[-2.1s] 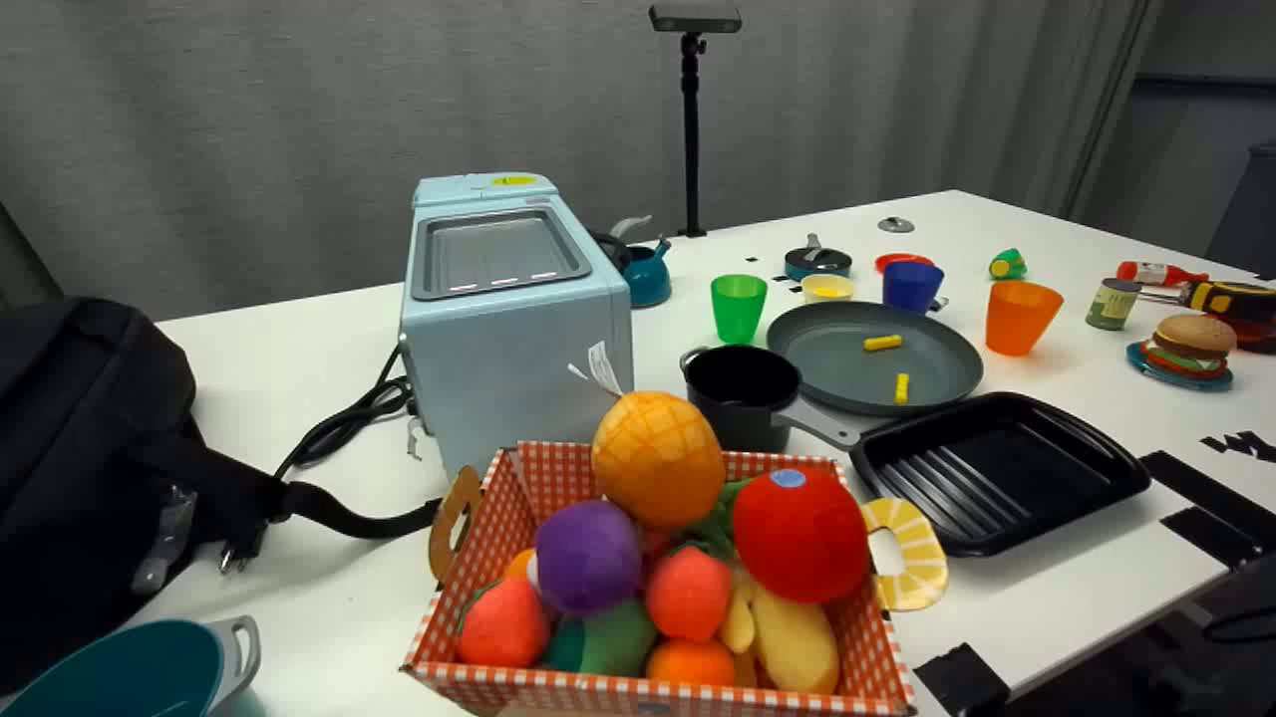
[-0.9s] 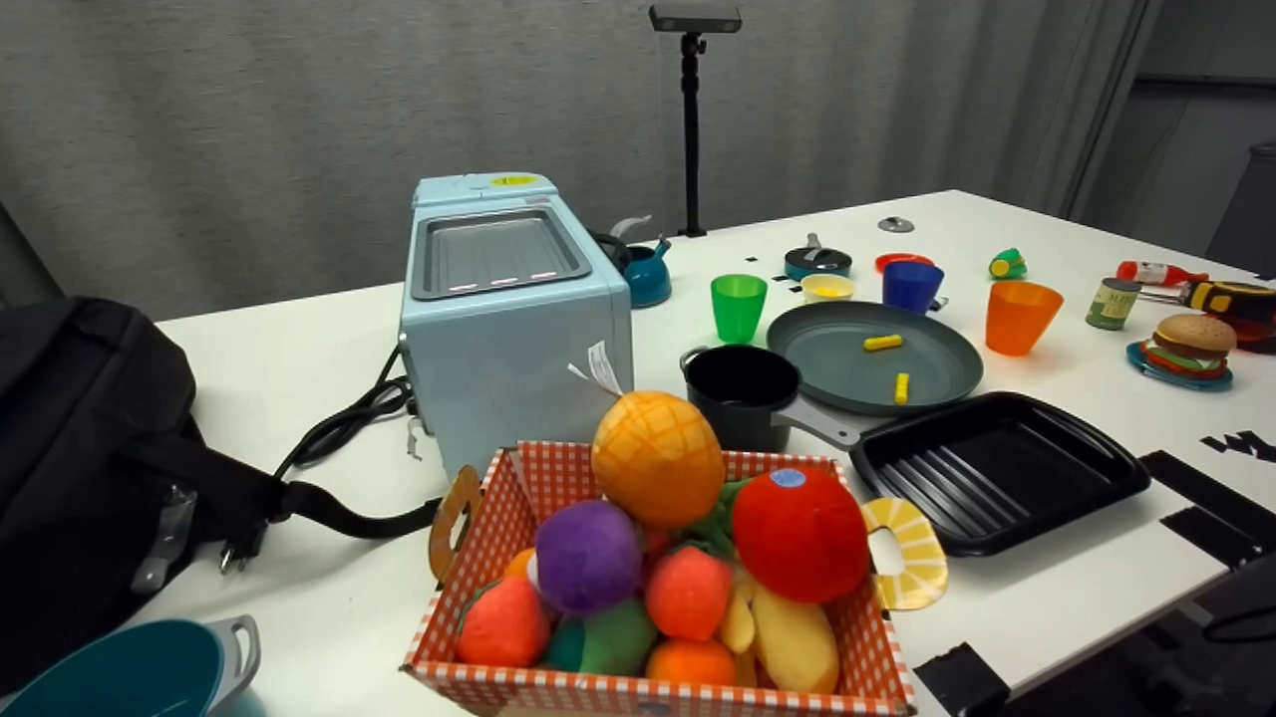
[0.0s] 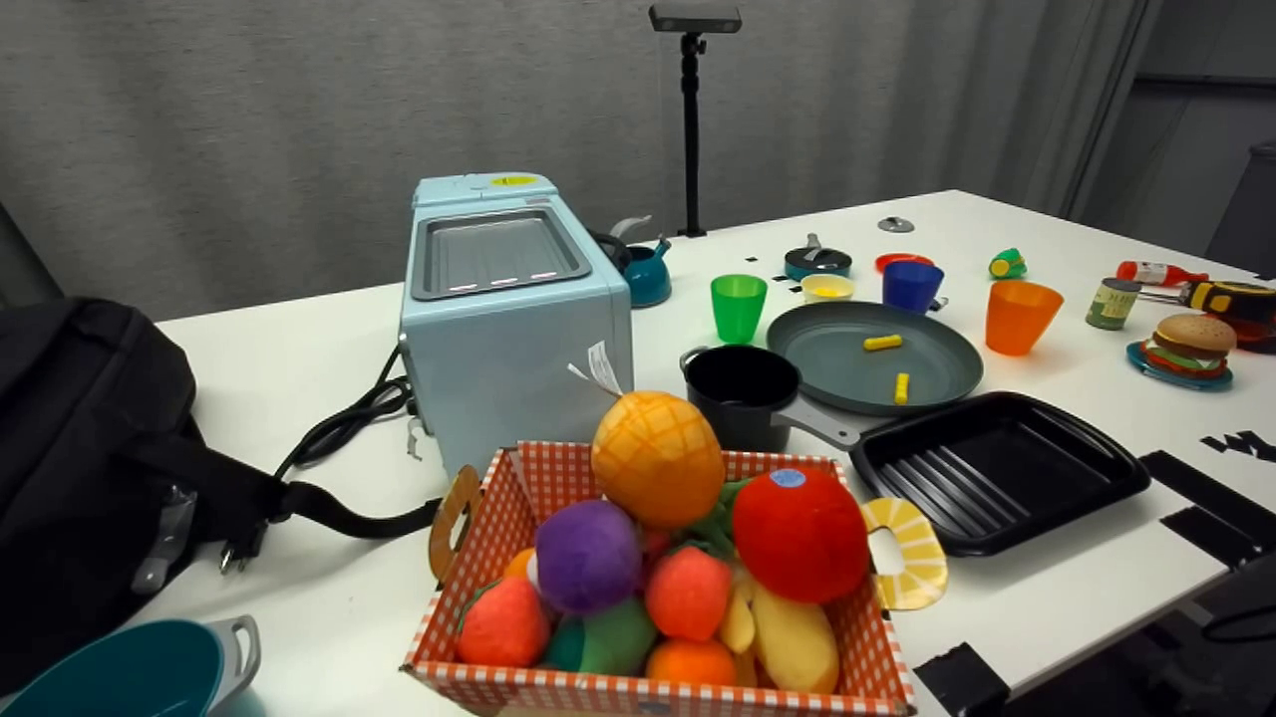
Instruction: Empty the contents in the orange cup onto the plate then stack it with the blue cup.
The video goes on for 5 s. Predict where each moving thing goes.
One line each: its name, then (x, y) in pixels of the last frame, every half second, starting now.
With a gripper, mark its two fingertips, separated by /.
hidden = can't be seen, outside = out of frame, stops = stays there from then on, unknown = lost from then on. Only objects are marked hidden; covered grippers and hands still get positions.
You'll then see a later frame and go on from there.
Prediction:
gripper: outside outside outside/(1217, 237) outside/(1210, 235) outside/(1201, 240) (1242, 213)/(1142, 242) (1140, 236)/(1054, 253) (1077, 246)/(998, 256) (1070, 246)/(993, 256) (1063, 260)/(987, 271) (1046, 284)/(972, 294)

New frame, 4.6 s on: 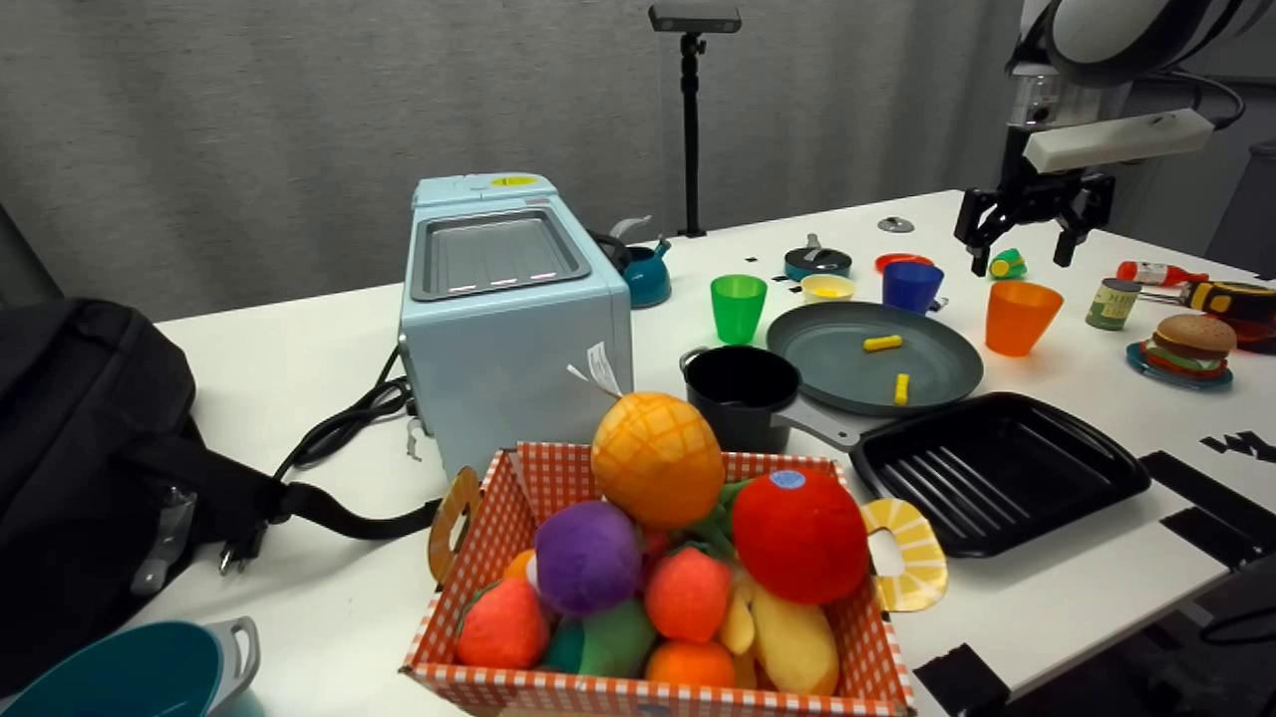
orange cup: (1021, 317) (1021, 317) (1021, 317) (1019, 318) (1008, 299) (989, 261) (954, 228) (907, 216) (861, 222) (842, 203) (855, 173)
gripper: (1059, 264)/(983, 274) (1044, 288)/(971, 298) (1033, 297)/(961, 306) (1010, 312)/(957, 319) (980, 312)/(969, 313) (969, 270)/(965, 270) (925, 211)/(922, 211) (881, 204)/(879, 203) (831, 215)/(829, 214) (818, 186)/(815, 185) (839, 152)/(837, 150)

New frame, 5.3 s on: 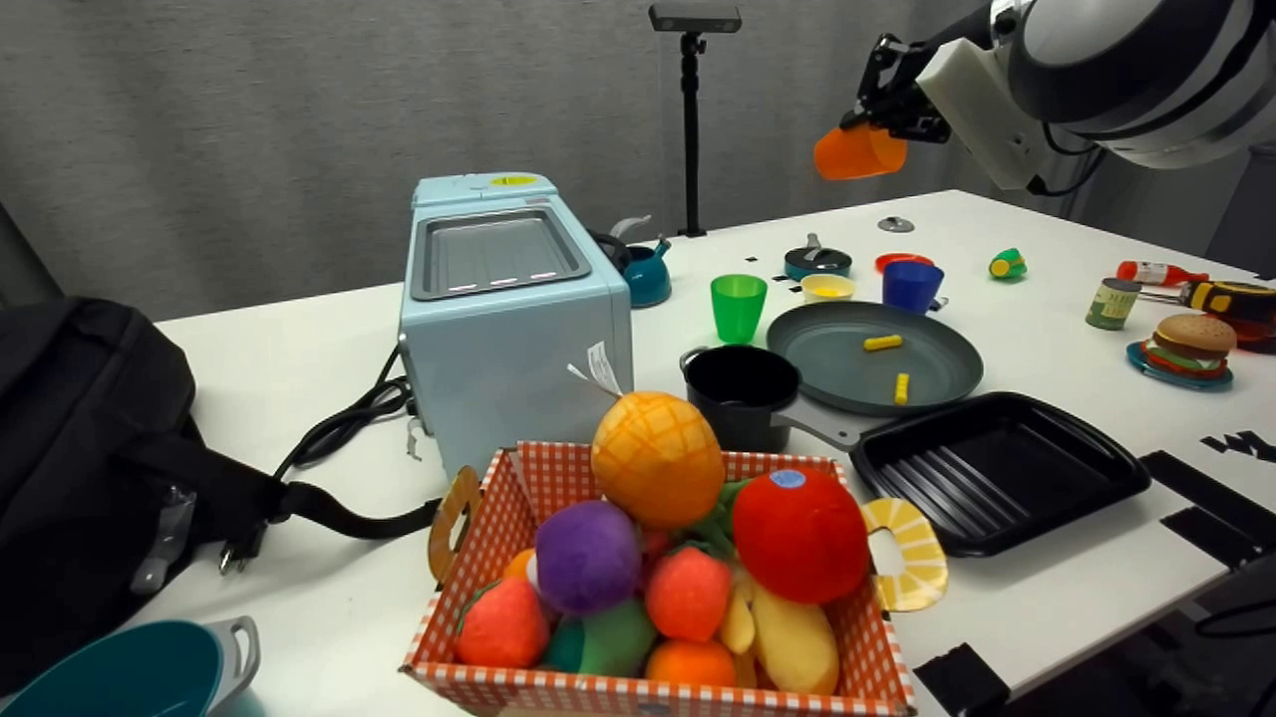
orange cup: (859, 151) (869, 110) (884, 55) (894, 30) (899, 55) (912, 122) (920, 170) (923, 203) (922, 232) (917, 256) (912, 280)
gripper: (844, 127)/(841, 125) (856, 83)/(854, 80) (883, 11)/(882, 7) outside (893, 14)/(892, 10) (896, 97)/(894, 95) (916, 174)/(913, 172) (913, 196)/(910, 195) (897, 222)/(894, 221) (894, 240)/(892, 239) (909, 254)/(891, 251)

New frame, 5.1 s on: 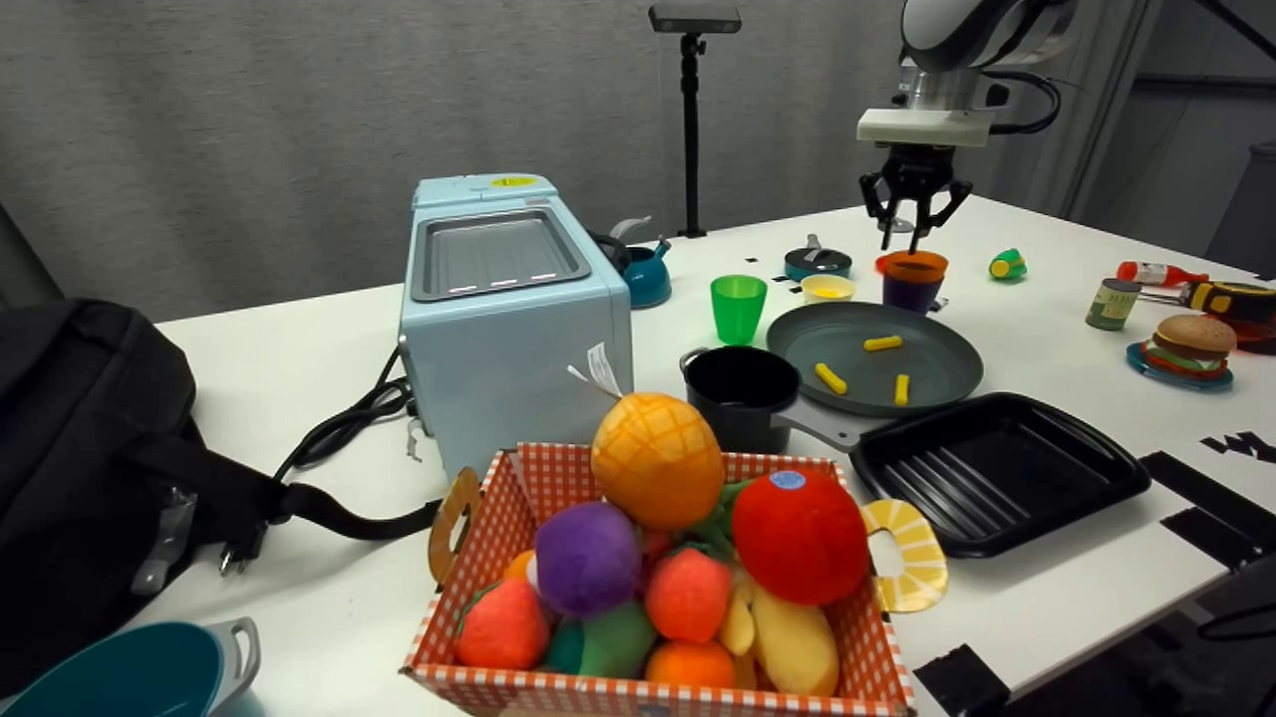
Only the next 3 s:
gripper: (912, 253)/(890, 250) (934, 212)/(875, 202) (940, 170)/(871, 158) (961, 178)/(888, 166) (1004, 177)/(930, 164) stops

